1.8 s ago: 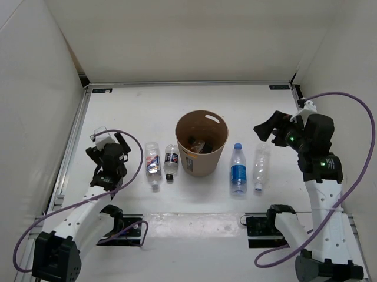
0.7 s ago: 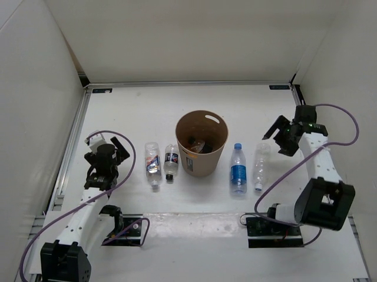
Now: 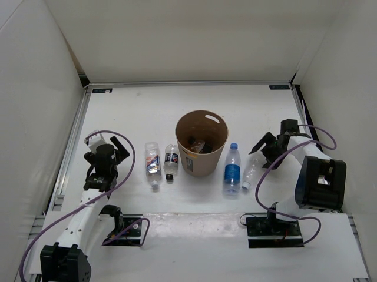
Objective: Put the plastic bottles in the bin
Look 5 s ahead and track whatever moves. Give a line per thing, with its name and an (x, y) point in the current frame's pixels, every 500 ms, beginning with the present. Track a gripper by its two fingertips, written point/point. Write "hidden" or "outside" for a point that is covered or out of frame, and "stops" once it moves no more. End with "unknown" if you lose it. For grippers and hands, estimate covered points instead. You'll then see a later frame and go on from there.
clear unlabelled plastic bottle: (253, 166) (252, 163) (256, 140) (250, 118) (234, 101) (224, 110) (204, 140) (203, 137) stops
robot's right gripper: (250, 154)/(262, 166) (255, 156)/(258, 159) (259, 146)/(265, 151) (264, 102)/(272, 105) (233, 99)/(243, 98) (220, 109)/(230, 108) (214, 116)/(232, 115) (281, 109)/(299, 122) (248, 141)/(261, 153) (227, 153)/(242, 162) (225, 153)/(238, 161)

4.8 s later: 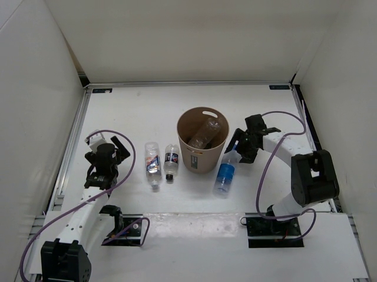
bottle with blue label and blue cap: (226, 170) (228, 170) (229, 169) (243, 161) (259, 135) (244, 109) (226, 101) (218, 120) (217, 136) stops
robot's left gripper: (104, 158)/(122, 147) (104, 158)/(122, 147) (104, 158)/(122, 147) (104, 158)/(122, 147) (104, 158)/(121, 147) (104, 158)/(121, 147) (104, 158)/(121, 147) (104, 158)/(122, 147) (104, 158)/(122, 147) (104, 157)/(122, 146) (116, 149)/(133, 141)
robot's right gripper: (225, 152)/(239, 161) (224, 154)/(236, 162) (226, 155)/(234, 161) (244, 147)/(252, 153) (276, 111)/(286, 118) (249, 77)/(262, 81) (221, 80)/(234, 81) (211, 103)/(223, 102) (225, 100)/(249, 101) (270, 143)/(294, 149) (261, 155)/(284, 158)

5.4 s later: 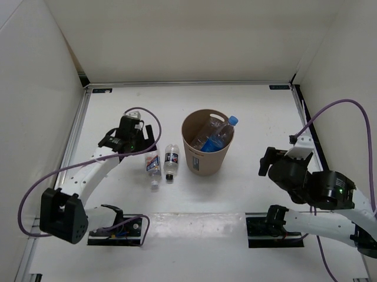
bottle with blue-orange label and white cap: (153, 164) (153, 164) (152, 164) (132, 115) (160, 96) (198, 95) (202, 114) (198, 129) (194, 130) stops
robot's left gripper: (136, 151)/(155, 147) (141, 155)/(160, 153) (145, 155)/(159, 153) (123, 102)/(140, 98) (154, 73)/(173, 77) (193, 78)/(210, 87) (200, 86)/(222, 98) (177, 87)/(202, 97) (113, 119)/(136, 114) (153, 147)/(169, 144) (164, 152)/(180, 151)

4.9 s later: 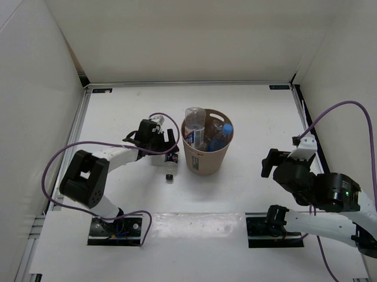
small bottle with black label and black cap: (171, 162) (169, 162) (147, 135) (171, 118) hidden hidden hidden (204, 144) stops
robot's left gripper: (162, 151)/(179, 150) (164, 152)/(177, 151) (137, 126)/(153, 124) (154, 91)/(175, 94) (201, 94)/(222, 102) (199, 108)/(223, 116) (179, 106)/(206, 114) (68, 139)/(95, 127) (84, 156)/(108, 144) (107, 148)/(132, 143) (117, 142)/(140, 139)
robot's right gripper: (263, 160)/(287, 162) (263, 160)/(287, 162) (263, 160)/(287, 162) (264, 160)/(287, 162) (263, 160)/(287, 162) (262, 159)/(286, 161) (262, 158)/(286, 160) (256, 161)/(280, 160) (247, 165)/(270, 161) (257, 163)/(280, 162) (255, 163)/(278, 161)

